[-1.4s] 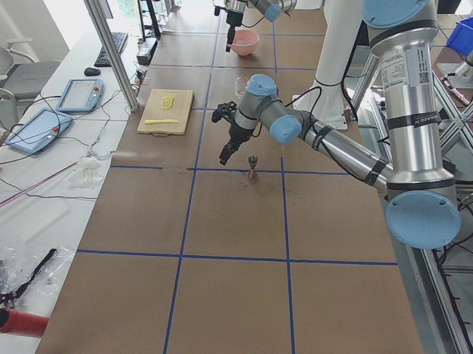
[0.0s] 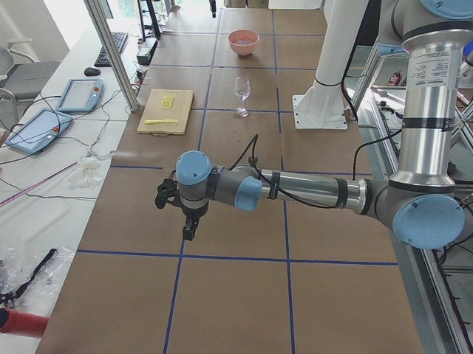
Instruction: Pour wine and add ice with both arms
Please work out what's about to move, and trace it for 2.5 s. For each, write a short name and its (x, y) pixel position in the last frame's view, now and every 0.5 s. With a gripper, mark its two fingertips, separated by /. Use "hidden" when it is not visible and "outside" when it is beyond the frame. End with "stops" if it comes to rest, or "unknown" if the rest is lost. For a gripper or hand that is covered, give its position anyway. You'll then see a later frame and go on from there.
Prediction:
robot's left gripper: (192, 235)/(200, 211) (197, 242)/(204, 218) (198, 243)/(204, 218) (199, 245)/(206, 220) (203, 250)/(207, 224) (195, 248)/(199, 221)
robot's right gripper: (216, 19)/(214, 13) (215, 13)/(214, 6) (226, 9)/(227, 4) (230, 5)/(231, 0) stops

